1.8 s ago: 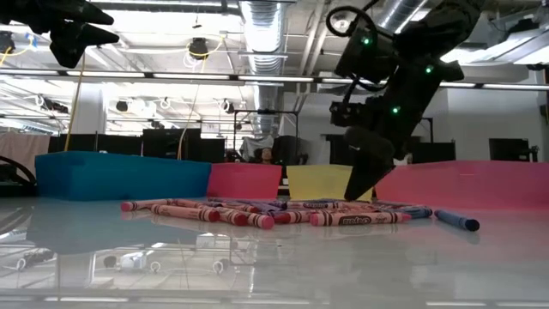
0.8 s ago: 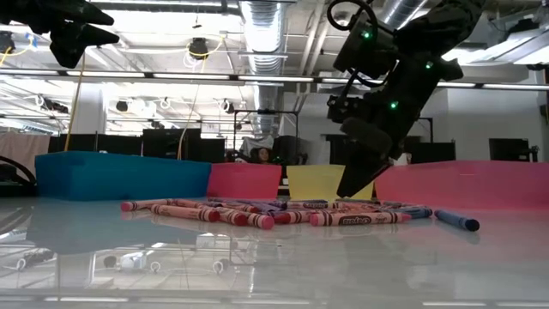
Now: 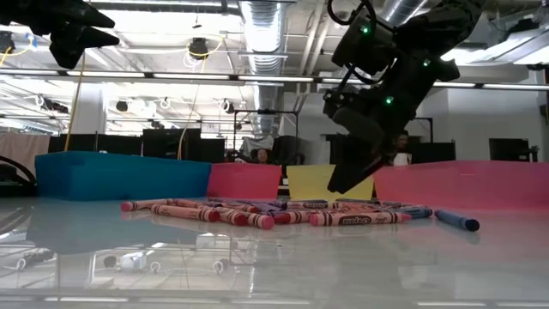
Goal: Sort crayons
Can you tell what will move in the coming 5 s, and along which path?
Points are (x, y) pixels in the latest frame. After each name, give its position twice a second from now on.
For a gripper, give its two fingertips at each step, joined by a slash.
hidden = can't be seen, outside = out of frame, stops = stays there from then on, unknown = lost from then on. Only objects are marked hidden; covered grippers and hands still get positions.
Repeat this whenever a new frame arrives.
blue crayon: (356, 202) (356, 202) (356, 202) (357, 201) (344, 189) (322, 170) (276, 139) (206, 112) (170, 134) hidden hidden
robot's left gripper: (120, 41)/(117, 27) (120, 41)/(117, 27) (120, 41)/(117, 26) (120, 41)/(117, 26) (120, 41)/(117, 27) (120, 41)/(117, 27) (119, 46)/(116, 33) (118, 47)/(115, 33) (117, 50)/(115, 37) (117, 51)/(114, 38) (119, 54)/(118, 42)
robot's right gripper: (332, 188)/(340, 189) (333, 188)/(340, 190) (344, 195)/(353, 195) (351, 189)/(360, 186) (362, 211)/(370, 207) (359, 203)/(360, 203) (254, 109)/(254, 109) (199, 109)/(199, 109) (175, 138)/(178, 138) (177, 118)/(184, 119) outside

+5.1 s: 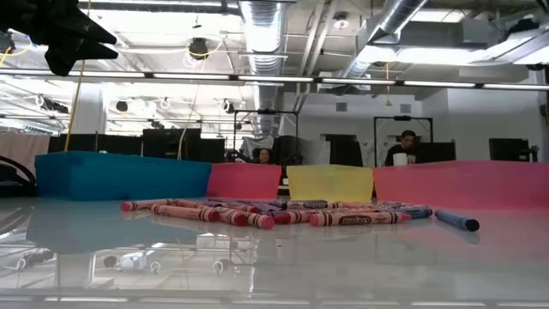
robot's left gripper: (119, 54)/(118, 42) (118, 54)/(117, 40) (117, 55)/(116, 43) (116, 60)/(114, 48) (113, 69)/(111, 58) (112, 69)/(111, 58) (113, 67)/(112, 56) (116, 64)/(119, 56) (124, 31)/(124, 19) outside outside
robot's right gripper: outside outside outside outside outside (282, 28)/(286, 33) (265, 22)/(269, 30) (266, 3)/(269, 11) outside outside outside/(340, 3)

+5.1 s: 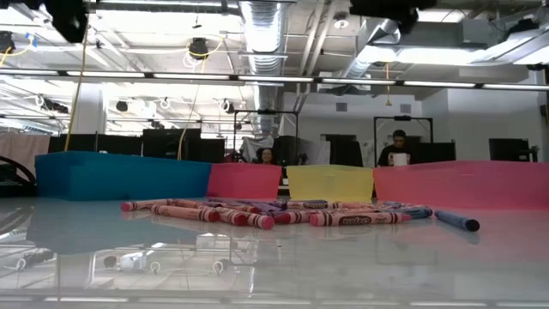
blue crayon: (398, 205) (398, 205) (398, 205) (398, 205) (398, 205) (398, 205) (395, 205) (362, 181) (301, 149) (235, 115) (186, 100)
pink crayon: (413, 208) (413, 208) (413, 208) (413, 208) (417, 208) (425, 208) stops
robot's left gripper: outside (112, 39)/(107, 24) (112, 44)/(109, 30) (112, 48)/(110, 36) (112, 50)/(110, 37) stops
robot's right gripper: (350, 1)/(349, 10) (380, 80)/(384, 88) (384, 128)/(391, 134) (385, 164)/(395, 168) (374, 178)/(384, 181) (401, 204)/(413, 203) (407, 207)/(412, 206) (381, 185)/(381, 185) (280, 121)/(281, 121) (230, 111)/(230, 111) (195, 107)/(195, 107)

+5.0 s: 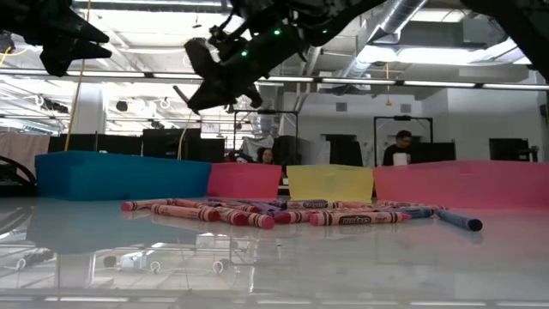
blue crayon: (186, 100) (167, 113) (169, 118) hidden hidden hidden hidden hidden hidden hidden hidden
robot's right gripper: (195, 107)/(195, 107) (177, 121)/(178, 121) (178, 126)/(181, 127) (179, 127)/(186, 129) (235, 88)/(241, 93) (322, 26)/(325, 31) (396, 51)/(401, 53) (393, 134)/(401, 134) (399, 171)/(407, 172) (392, 194)/(405, 192) (402, 220)/(412, 217)

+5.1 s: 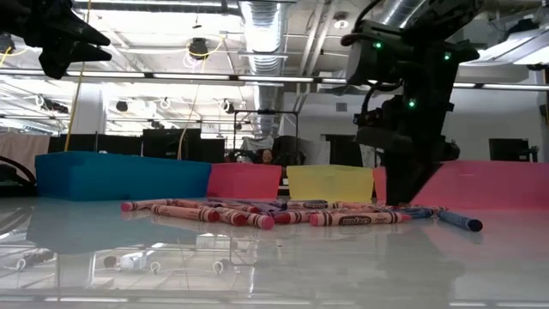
pink crayon: (397, 204) (397, 204) (413, 175) (429, 145) (446, 138) (456, 154) hidden hidden hidden hidden hidden
robot's right gripper: (402, 217)/(409, 215) (398, 209)/(399, 209) (365, 161)/(365, 161) (412, 117)/(413, 117) (438, 133)/(439, 133) (459, 164)/(460, 164) (448, 187)/(453, 184) (410, 156)/(419, 156) (405, 130)/(401, 135) (439, 201)/(426, 201) (445, 225)/(437, 223)

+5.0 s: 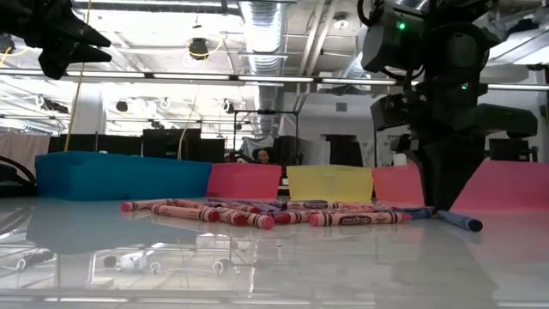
pink crayon: (426, 209) (424, 194) (401, 130) (437, 120) (438, 150) hidden hidden hidden hidden hidden hidden
pink crayon: (357, 205) (353, 204) (353, 204) (353, 204) (353, 204) (353, 204) (353, 204) (353, 204) (356, 204) (352, 188) (336, 151)
robot's right gripper: (445, 225)/(437, 223) (436, 214)/(435, 214) (397, 126)/(397, 126) (451, 115)/(451, 115) (458, 153)/(459, 153) (444, 161)/(447, 159) (391, 163)/(396, 163) (345, 166)/(350, 166) (342, 203)/(347, 202) (347, 206)/(348, 206) (327, 165)/(327, 165)

